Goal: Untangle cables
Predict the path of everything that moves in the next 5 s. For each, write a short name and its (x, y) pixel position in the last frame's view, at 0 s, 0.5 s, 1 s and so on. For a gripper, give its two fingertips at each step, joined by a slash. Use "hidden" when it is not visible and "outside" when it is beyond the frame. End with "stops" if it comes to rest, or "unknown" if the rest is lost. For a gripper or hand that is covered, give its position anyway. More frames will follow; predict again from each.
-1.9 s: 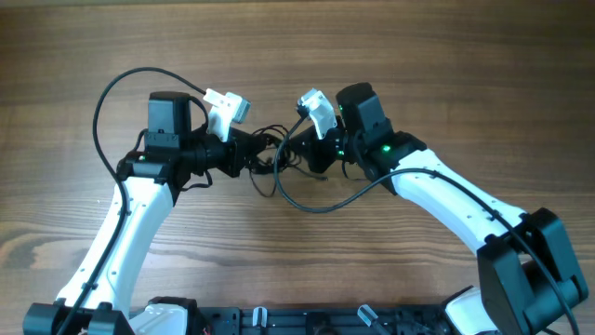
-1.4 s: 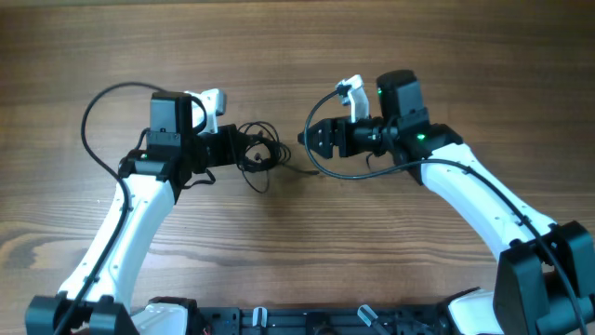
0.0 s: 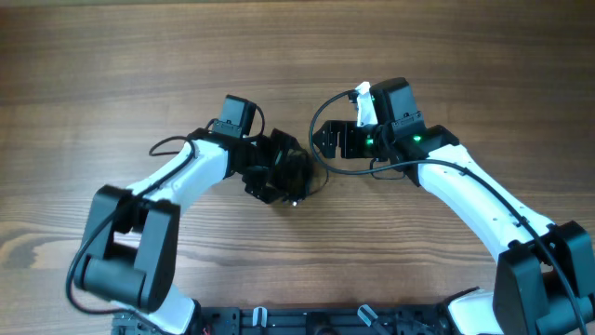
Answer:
tangled black cable bundle: (293, 167) (296, 163) (296, 163) (295, 161) (285, 153) (275, 144) (267, 136) (263, 128) (258, 120) (260, 120) (265, 125)
robot's left gripper: (286, 190)/(304, 150) (264, 131)/(291, 149) (271, 141)/(289, 155) (282, 149)/(282, 150) (244, 133)/(245, 133) (256, 137)/(257, 137) (249, 129)/(250, 129) (285, 142)/(285, 142) (278, 109)/(279, 109) (236, 119)/(236, 119) (243, 121)/(244, 121)
robot's right gripper: (315, 138)/(351, 138) (315, 138)/(351, 138) (315, 138)/(351, 138) (315, 138)/(351, 138) (302, 139)/(324, 146) (324, 140)/(357, 151) (310, 116)/(324, 120) (295, 109)/(295, 109) (284, 125)/(312, 139) (270, 141)/(287, 137) (292, 135)/(307, 136)

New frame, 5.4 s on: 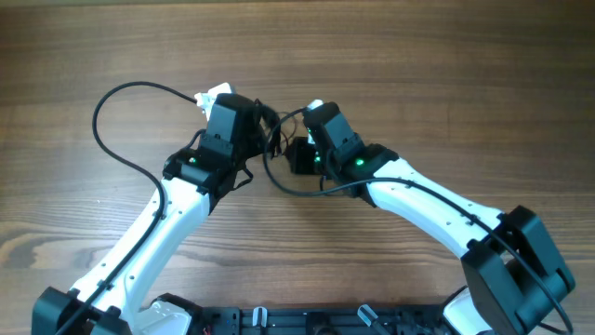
tangled black cable bundle: (270, 128) (250, 127) (244, 132) (266, 138) (262, 140) (264, 140) (273, 140) (253, 138) (259, 136) (255, 135) (254, 118)
robot's left gripper: (247, 127)/(247, 127) (227, 129)/(227, 129) (221, 132)/(221, 132) (247, 136)/(248, 136) (234, 140)/(234, 140) (247, 140)/(247, 140) (253, 138)/(253, 138) (227, 137)/(227, 137) (244, 131)/(245, 131) (233, 134)/(233, 134) (277, 132)/(278, 132)
robot's right gripper: (288, 152)/(298, 152) (269, 153)/(282, 151) (264, 148)/(276, 146) (286, 141)/(300, 144) (264, 153)/(279, 151) (279, 152)/(296, 151) (309, 145)/(324, 151) (315, 153)/(336, 165) (276, 146)/(284, 141) (296, 142)/(296, 142) (303, 101)/(303, 101)

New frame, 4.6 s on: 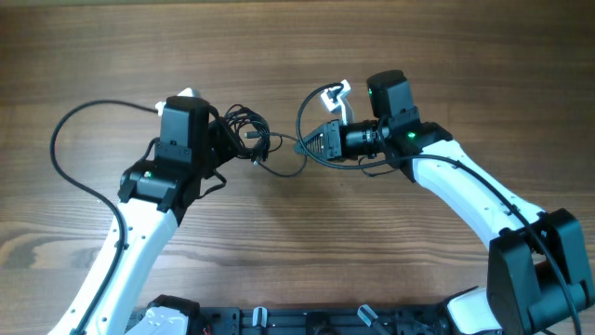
tangled black cable bundle: (254, 135) (254, 113) (263, 105) (297, 142) (294, 136) (302, 130) (301, 142) (281, 144) (283, 135) (291, 137) (278, 129)
robot's left gripper: (226, 134)/(226, 133) (274, 135)/(274, 135) (265, 103)/(266, 102) (297, 129)/(297, 129) (293, 130)/(300, 133) (265, 137)/(282, 116) (275, 125)/(275, 125) (265, 118)/(265, 118) (262, 132)/(275, 130) (258, 136)/(278, 127) (296, 170)/(298, 157)
robot's right gripper: (297, 148)/(297, 148) (316, 93)/(316, 93) (313, 121)/(342, 125) (303, 135)/(315, 125) (298, 126)/(298, 126) (314, 122)/(315, 124) (303, 124)/(320, 141) (294, 139)/(313, 139) (295, 111)/(296, 111) stops

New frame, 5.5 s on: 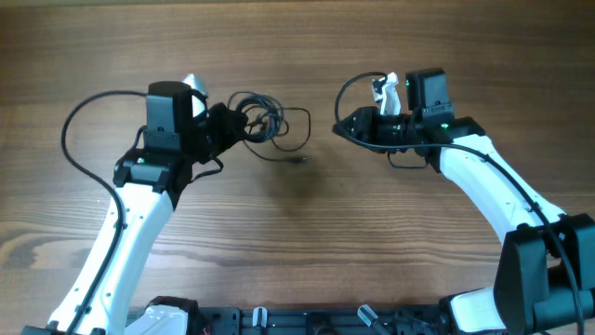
tangled black cable bundle: (264, 122) (270, 134) (269, 137) (268, 140) (276, 146) (281, 146) (275, 126) (290, 135) (283, 142) (283, 142) (270, 140)
robot's left gripper: (242, 120)/(243, 119) (248, 131)/(251, 131) (269, 142)/(272, 141) (232, 127)/(235, 126) (252, 131)/(255, 131) (258, 139)/(260, 139) (262, 111)/(264, 110) (255, 146)/(279, 131) (263, 151)/(281, 144) (274, 144)/(275, 143) (239, 122)/(240, 122)
robot's right gripper: (333, 128)/(345, 133) (286, 149)/(306, 143) (329, 125)/(357, 133) (349, 136)/(387, 151) (305, 138)/(328, 125) (310, 119)/(310, 119) (303, 135)/(322, 144) (307, 126)/(308, 127) (289, 130)/(289, 130) (289, 129)/(291, 129) (288, 133)/(314, 129)

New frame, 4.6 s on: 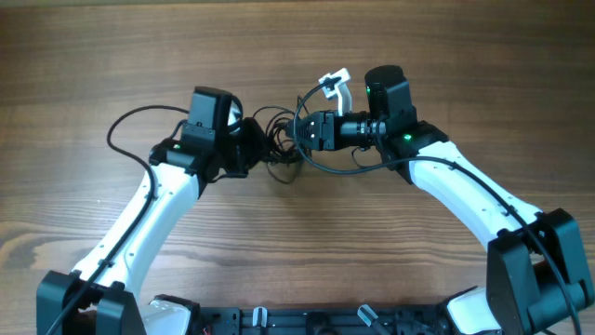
tangled black cable bundle: (283, 142) (267, 139) (264, 136) (270, 132) (274, 131) (274, 132) (282, 148) (282, 142) (291, 127) (292, 127) (280, 127)
robot's left gripper: (271, 144)/(272, 143) (239, 122)/(240, 122) (239, 122)/(240, 122) (243, 128)/(244, 128) (233, 132)/(234, 131) (250, 125)/(251, 125) (280, 137)/(280, 137) (268, 135)/(269, 134) (254, 147)/(277, 115) (272, 155)/(284, 133) (265, 132)/(265, 131)
robot's right gripper: (287, 132)/(297, 131) (285, 129)/(304, 122) (266, 143)/(280, 140) (280, 137)/(280, 137) (332, 114)/(348, 126) (280, 139)/(300, 172) (293, 140)/(297, 146) (283, 129)/(300, 170) (293, 134)/(293, 135) (300, 121)/(301, 122) (301, 123)/(317, 141)

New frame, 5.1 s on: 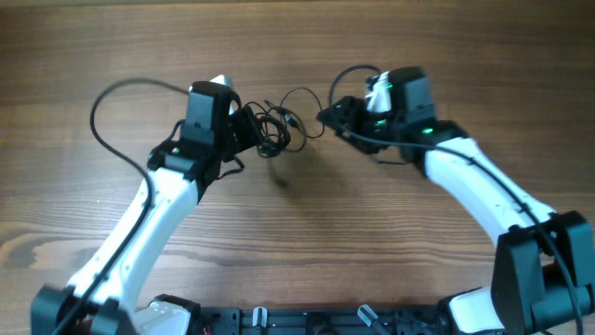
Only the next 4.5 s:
tangled black cable bundle: (277, 127) (282, 147) (274, 158) (280, 155) (299, 145) (281, 160) (273, 161) (254, 159) (277, 169) (295, 164)
robot's left gripper: (256, 123)/(257, 123) (280, 130)/(281, 130) (255, 130)/(256, 131) (256, 129)/(257, 129) (249, 133)/(249, 133) (260, 138)/(261, 138) (257, 143)/(257, 143) (208, 128)/(209, 128) (268, 140)/(269, 140) (244, 126)/(248, 128)
robot's right gripper: (317, 118)/(334, 132) (314, 141)/(341, 142) (315, 133)/(344, 137) (300, 134)/(338, 134) (375, 128)/(407, 152) (314, 150)/(328, 136) (292, 156)/(292, 156) (314, 164)/(316, 164) (286, 154)/(315, 137) (297, 150)/(297, 150)

